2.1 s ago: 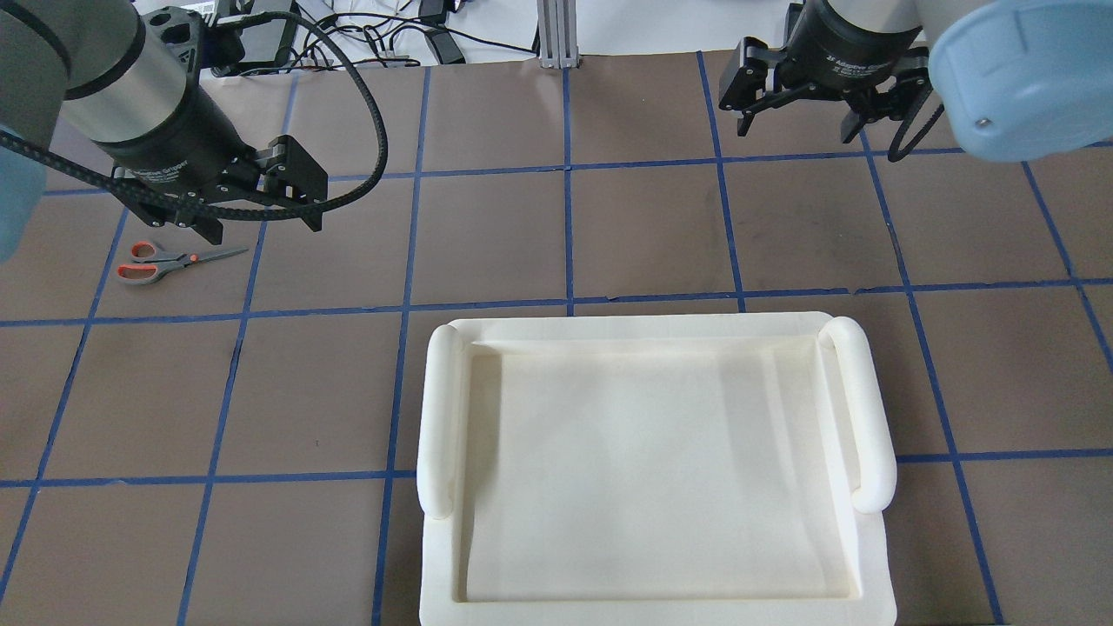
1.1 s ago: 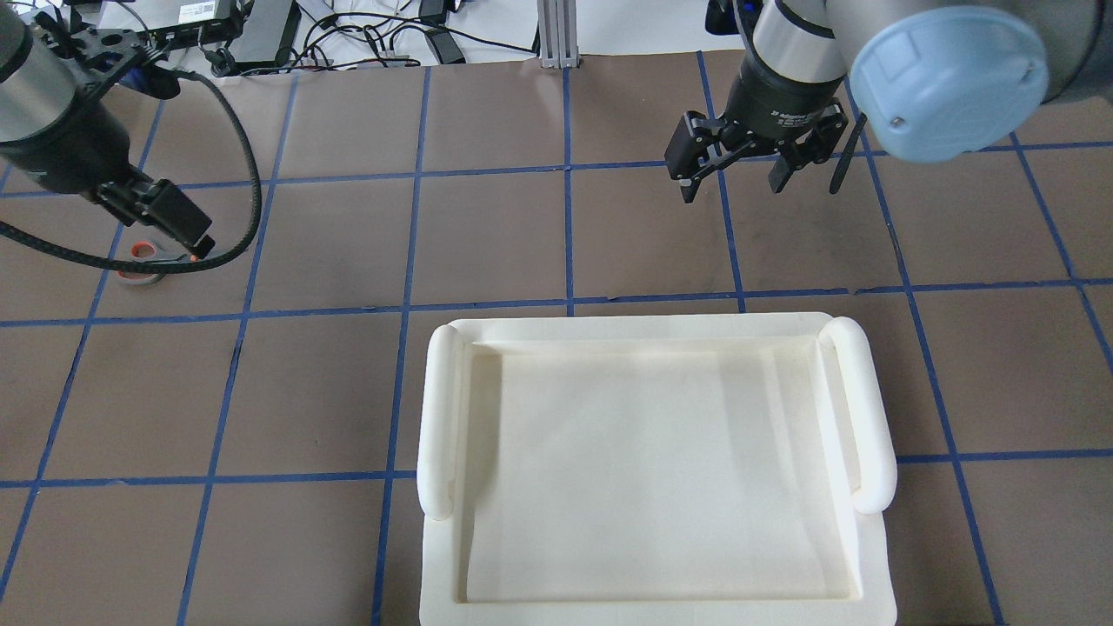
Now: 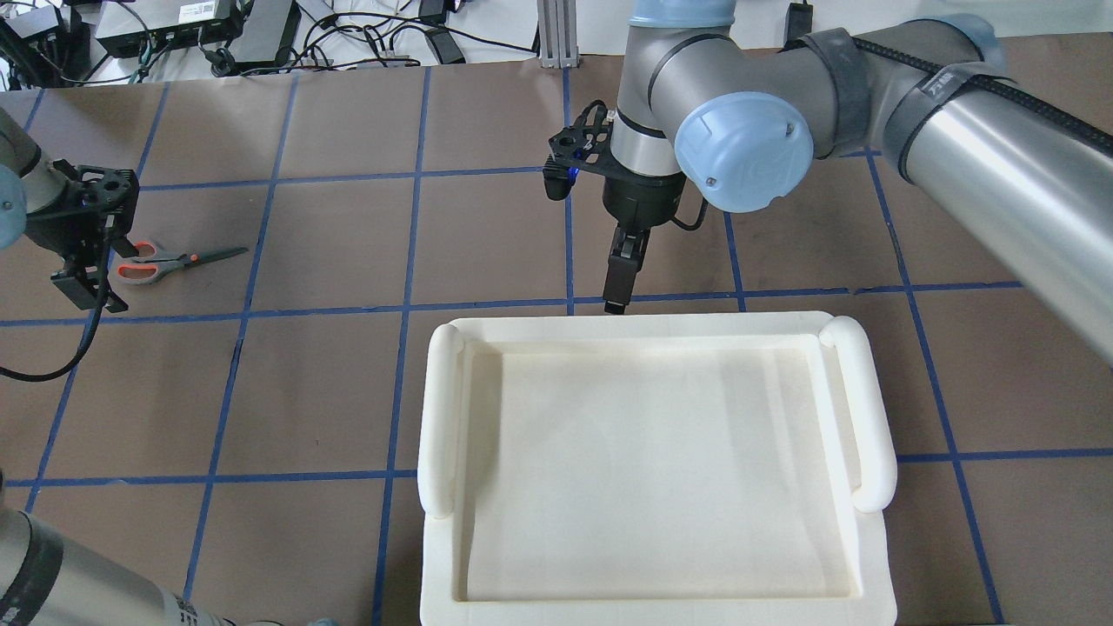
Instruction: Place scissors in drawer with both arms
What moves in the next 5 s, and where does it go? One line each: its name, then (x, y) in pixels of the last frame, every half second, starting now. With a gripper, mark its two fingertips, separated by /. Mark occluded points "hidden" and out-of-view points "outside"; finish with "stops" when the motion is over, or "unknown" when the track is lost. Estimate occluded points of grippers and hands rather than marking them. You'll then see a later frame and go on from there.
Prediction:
orange-handled scissors: (170, 261) (170, 261) (170, 261) (170, 261) (170, 261) (170, 261) (169, 261) (167, 260) (168, 253) (172, 247) (186, 239)
wooden drawer with white handle: hidden hidden hidden hidden hidden hidden hidden (616, 381) (617, 361) (618, 346) (618, 327)
robot's left gripper: (135, 259)/(125, 309) (161, 253)/(146, 302) (171, 231)/(158, 280) (178, 235)/(165, 283) (183, 239)/(168, 286) (184, 245)/(171, 284) (181, 259)/(176, 275) (178, 256)/(173, 273) (178, 247)/(172, 264) (185, 239)/(179, 256) (196, 234)/(189, 252)
robot's right gripper: (617, 311)/(630, 259) (630, 327)/(623, 274) (626, 344)/(616, 291) (626, 351)/(617, 299) (626, 358)/(618, 308) (620, 347)/(615, 311) (618, 327)/(613, 294) (607, 295)/(602, 262) (602, 275)/(598, 243) (606, 254)/(603, 222) (605, 243)/(603, 211)

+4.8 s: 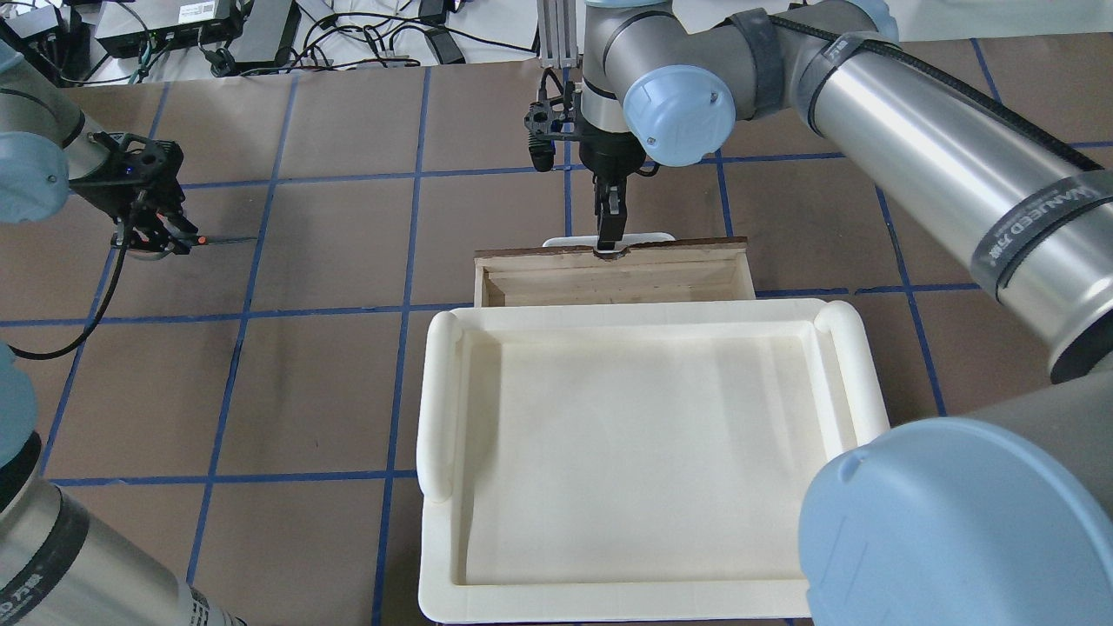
orange-handled scissors: (184, 240) (189, 238) (192, 234) (196, 229) (216, 221) (263, 217) (325, 221) (388, 230) (439, 231) (550, 270) (574, 283)
wooden drawer with white handle: (619, 332) (614, 316) (612, 308) (611, 301) stops
robot's left gripper: (194, 235)/(187, 252) (199, 234)/(192, 252) (201, 227)/(193, 245) (203, 223)/(195, 241) (217, 218)/(209, 237) (268, 209)/(265, 228) (342, 210)/(343, 229) (398, 222)/(401, 241) (475, 229)/(479, 250) (561, 261)/(568, 282) (594, 279)/(601, 301)
robot's right gripper: (607, 246)/(604, 214) (601, 233)/(600, 202) (596, 221)/(596, 190) (594, 207)/(598, 170) (676, 137)/(701, 81) (787, 139)/(849, 89) (825, 179)/(921, 157) (820, 187)/(921, 174) (804, 186)/(905, 175) stops

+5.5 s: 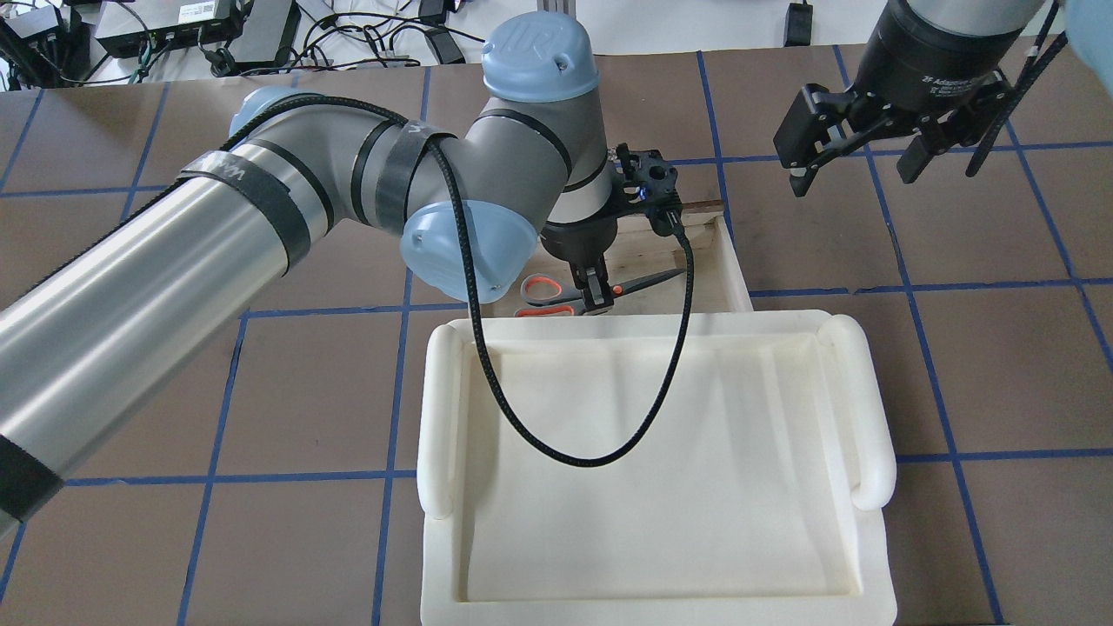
robot's left gripper: (592, 292)/(598, 313) (590, 303)/(597, 324) (589, 307)/(596, 331) (586, 263)/(604, 321) (504, 207)/(528, 268) (332, 183)/(379, 226) (260, 201)/(341, 214) (263, 215)/(355, 208) (264, 218)/(357, 210) (261, 215)/(354, 207) (234, 208)/(331, 205)
robot's right gripper: (800, 187)/(899, 175) (800, 187)/(899, 175) (800, 187)/(899, 175) (800, 187)/(899, 174) (799, 176)/(899, 164) (797, 147)/(896, 135) stops

